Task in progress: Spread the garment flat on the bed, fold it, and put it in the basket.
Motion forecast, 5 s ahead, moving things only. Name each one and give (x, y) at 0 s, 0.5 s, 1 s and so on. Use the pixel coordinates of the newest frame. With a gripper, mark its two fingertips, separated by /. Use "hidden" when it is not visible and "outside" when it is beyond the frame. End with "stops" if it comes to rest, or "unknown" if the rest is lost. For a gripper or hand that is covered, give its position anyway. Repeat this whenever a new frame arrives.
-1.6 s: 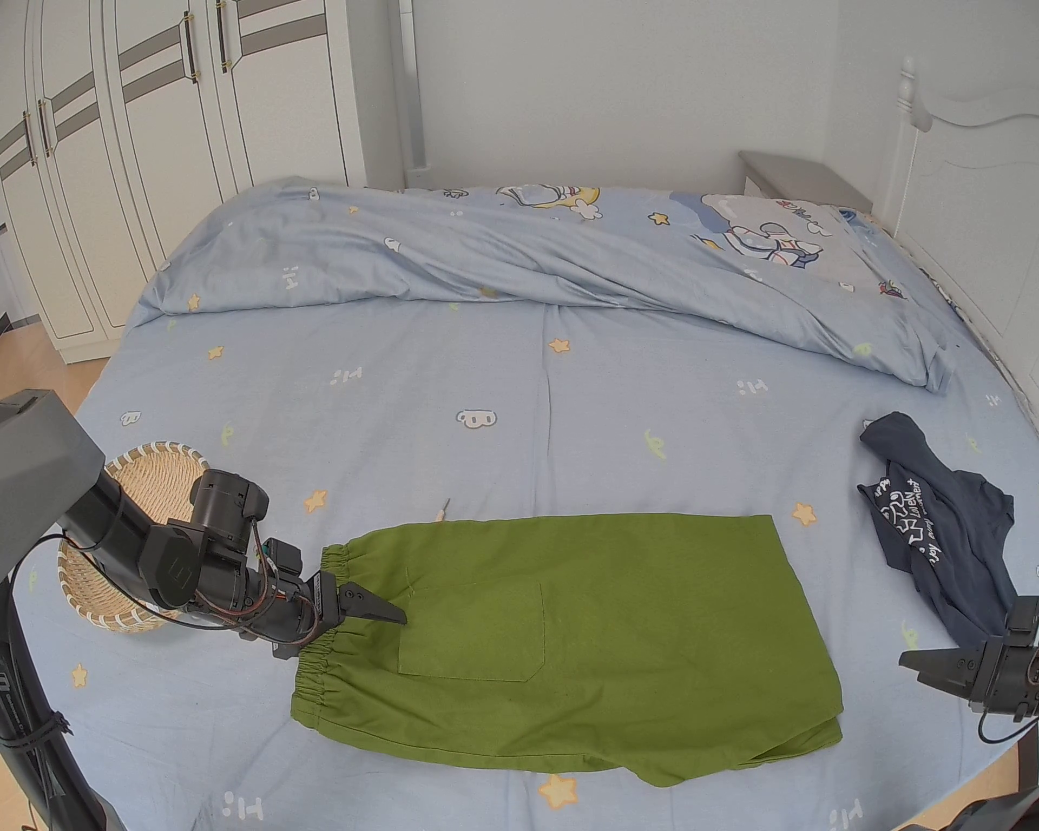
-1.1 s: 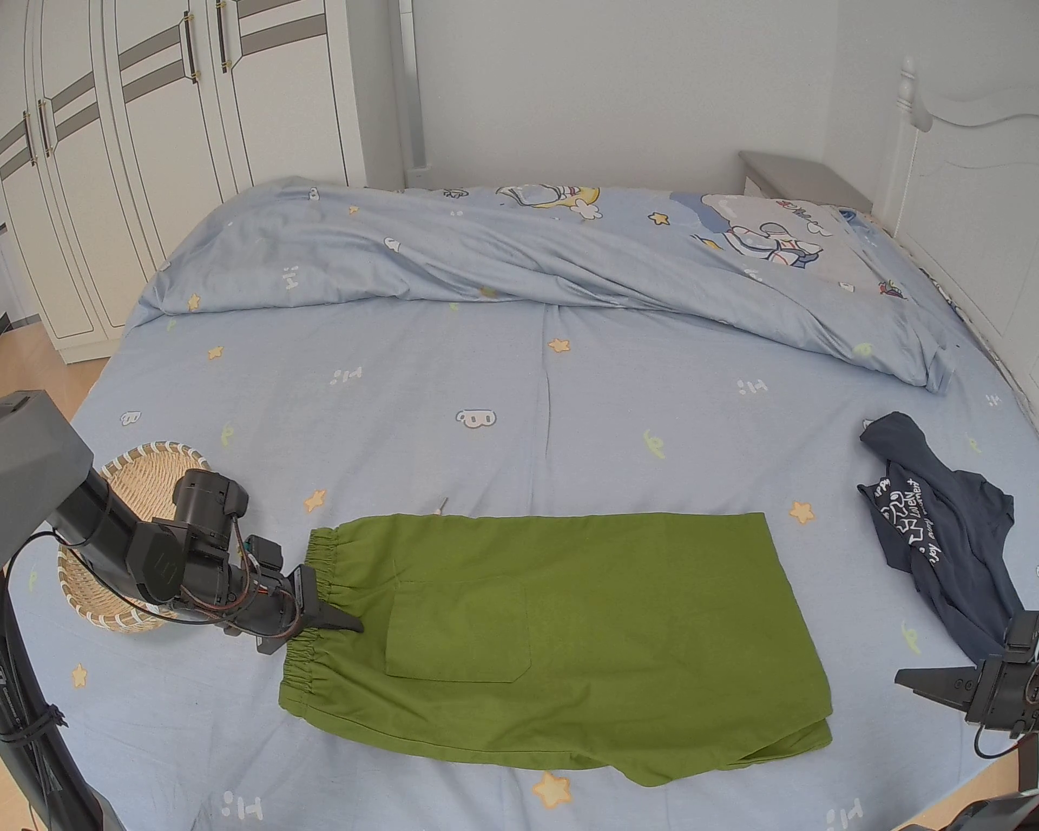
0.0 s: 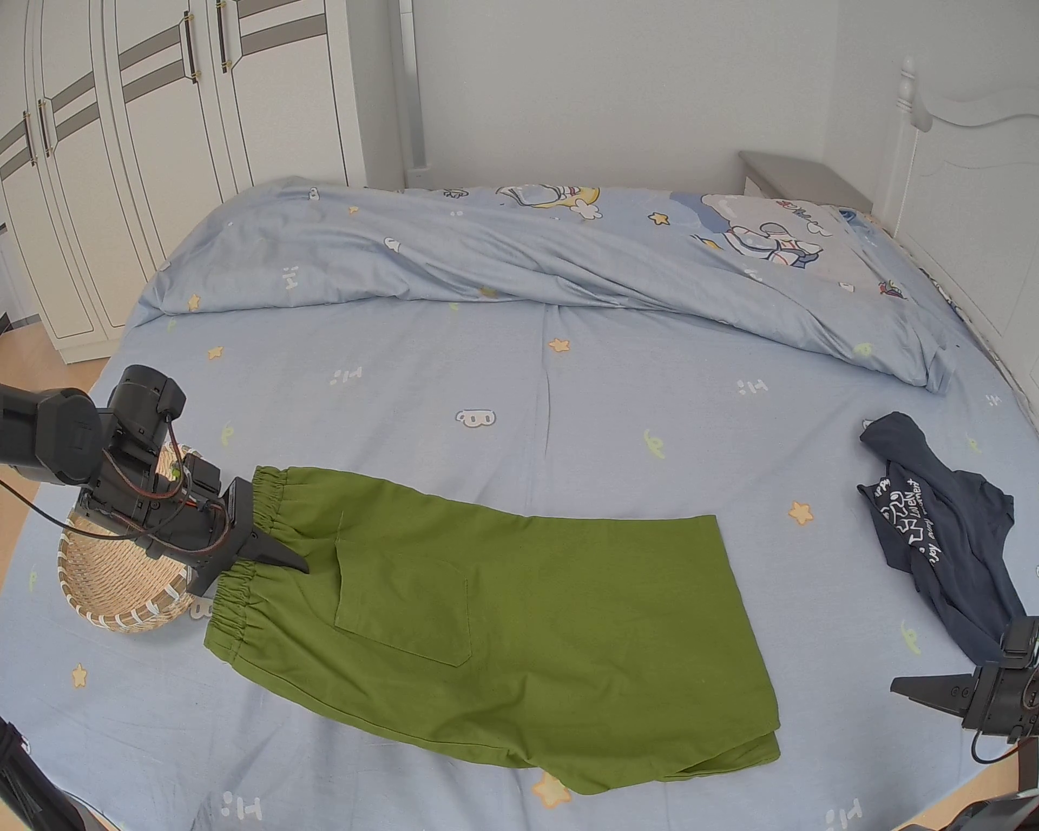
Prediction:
green shorts: (507, 630) (533, 627) (567, 625) (596, 628) (630, 630) (638, 632) (644, 635) (644, 648) (648, 659) stops
left gripper: (308, 568)/(304, 575) (398, 541)/(392, 549) (497, 529)/(490, 537) (568, 537)/(562, 545) (636, 545)/(630, 553) (665, 544)/(659, 553) (696, 536)/(681, 555) (737, 489)/(680, 560) (718, 482)/(644, 568) (597, 562)/(542, 607) (577, 608)/(525, 640)
right gripper: (891, 683)/(904, 696) (892, 684)/(905, 697) (893, 685)/(906, 698) (894, 687)/(907, 700) (894, 688)/(907, 700) (894, 689)/(907, 700) (894, 690)/(907, 701) (894, 690)/(907, 701) (894, 692)/(907, 703) (892, 697)/(905, 708) (889, 706)/(903, 717)

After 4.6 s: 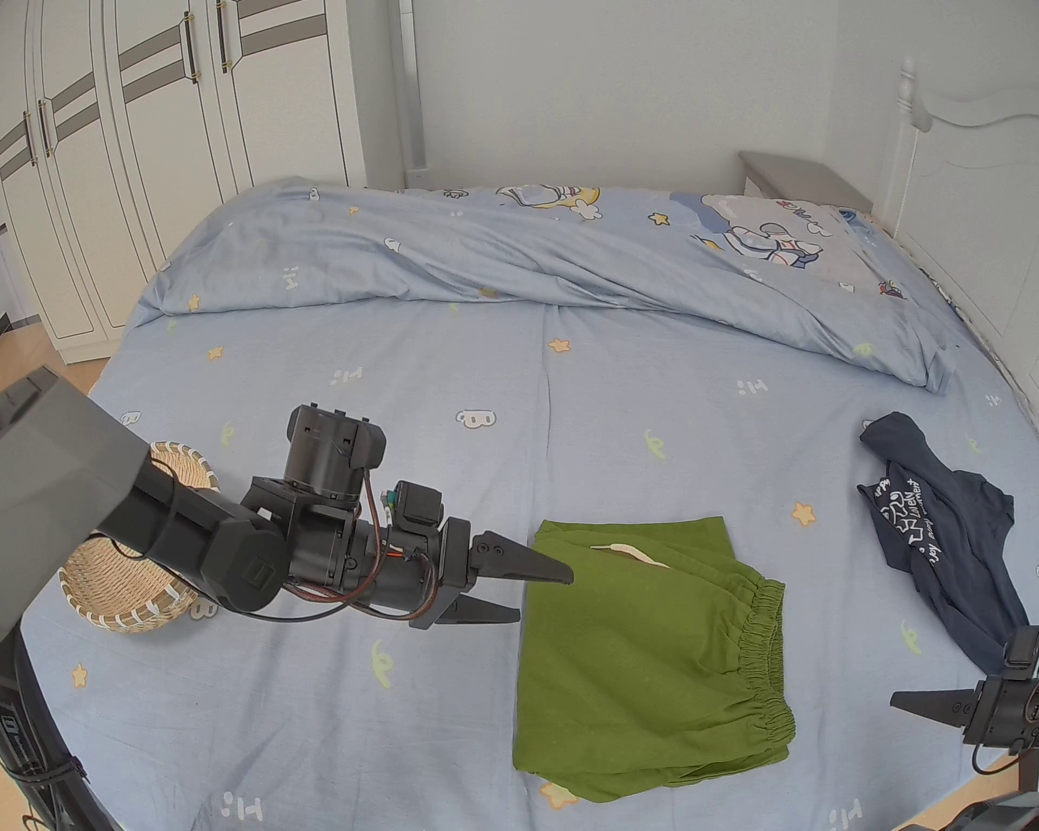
green shorts: (648, 659) (648, 659) (648, 659) (649, 659) (654, 659) (623, 644) (519, 631) (431, 600) (408, 557) (383, 542) (384, 544)
left gripper: (573, 578)/(521, 615) (578, 615)/(526, 646) (617, 626)/(565, 654) (649, 639)/(597, 662) (640, 654)/(632, 661) (591, 636)/(584, 643) (496, 608)/(490, 613) (425, 553)/(419, 558) (409, 498)/(402, 505) (390, 489)/(383, 495) (393, 491)/(386, 498)
right gripper: (891, 698)/(904, 709) (888, 708)/(903, 719) (890, 708)/(903, 719) (891, 706)/(904, 718) (891, 706)/(904, 717) (890, 708)/(903, 719) (888, 712)/(901, 723) stops

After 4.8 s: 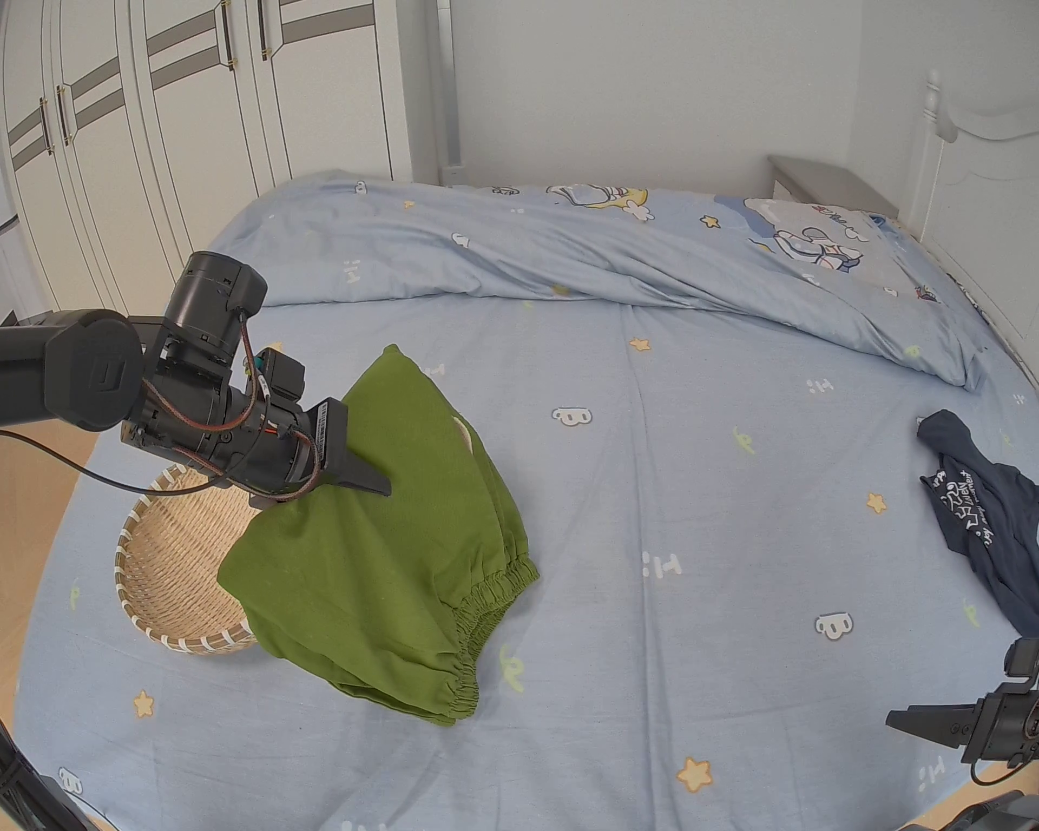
green shorts: (385, 544) (382, 544) (367, 505) (330, 463) (295, 513) (289, 510) (291, 503) (290, 516) (289, 525) stops
left gripper: (391, 490)/(385, 497) (395, 493)/(388, 499) (384, 443)/(378, 450) (344, 383)/(338, 391) (281, 443)/(274, 450) (260, 435)/(253, 441) (248, 441)/(244, 448) (231, 426)/(199, 454) (219, 401)/(170, 444) (260, 415)/(208, 458) (284, 452)/(234, 494)
right gripper: (886, 717)/(899, 729) (885, 722)/(898, 733) (886, 726)/(899, 737) (886, 727)/(899, 739) (886, 729)/(899, 740) (886, 729)/(899, 740) (886, 729)/(899, 740) (886, 730)/(899, 741) (887, 730)/(900, 742) (889, 730)/(901, 742) (894, 745)/(907, 736)

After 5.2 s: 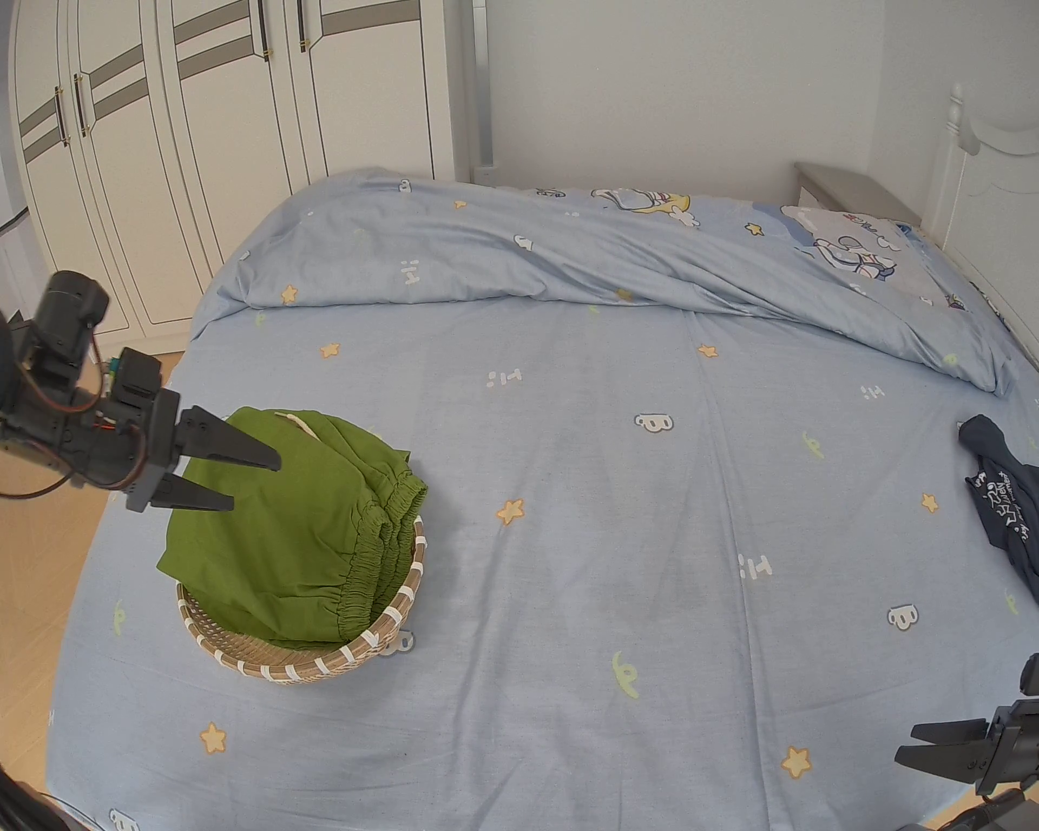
green shorts: (289, 526) (289, 526) (289, 526) (289, 526) (289, 526) (289, 526) (289, 526) (290, 511) (292, 496) (260, 480) (206, 463)
left gripper: (281, 464)/(234, 505) (120, 618)/(123, 680) (65, 696)/(130, 792) (47, 693)/(119, 724) (13, 690)/(84, 706) (41, 691)/(120, 734) (47, 700)/(123, 737) stops
right gripper: (896, 755)/(911, 732) (904, 820)/(917, 776) (994, 779)/(955, 774) (1021, 657)/(963, 714) (1016, 657)/(955, 704) stops

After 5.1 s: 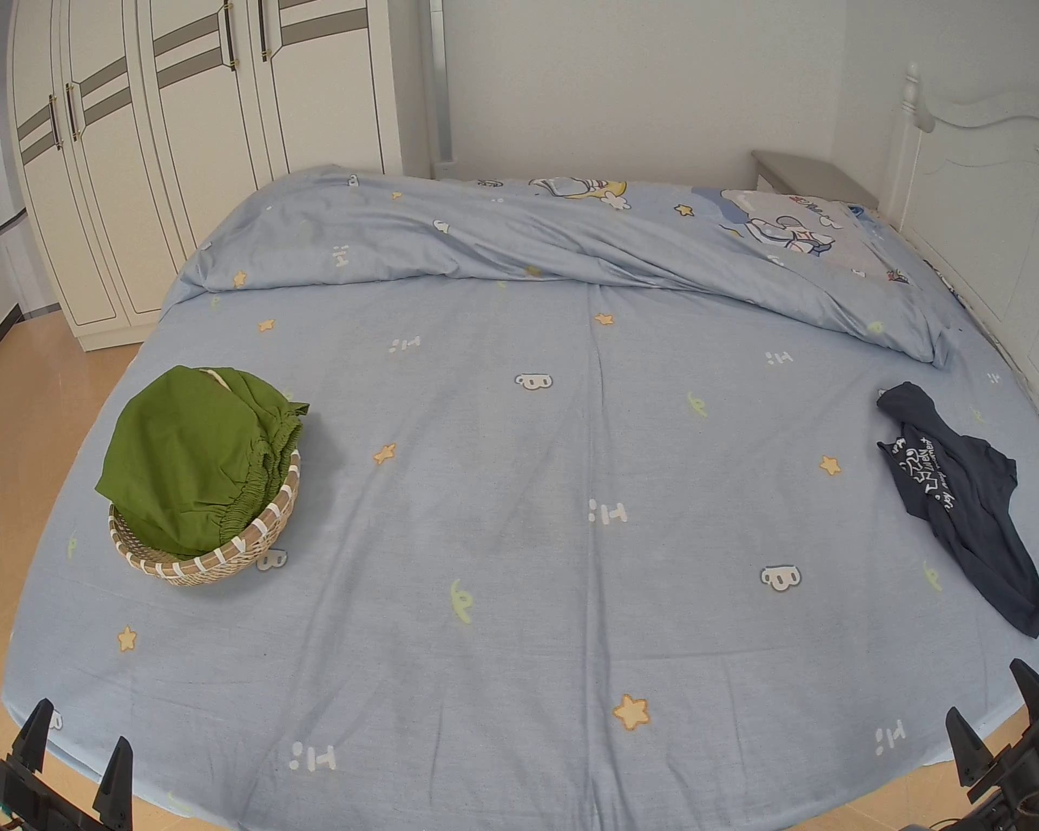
green shorts: (195, 459) (149, 458) (143, 453) (147, 453) (156, 452) (166, 451) (175, 451) (185, 450) (195, 450) stops

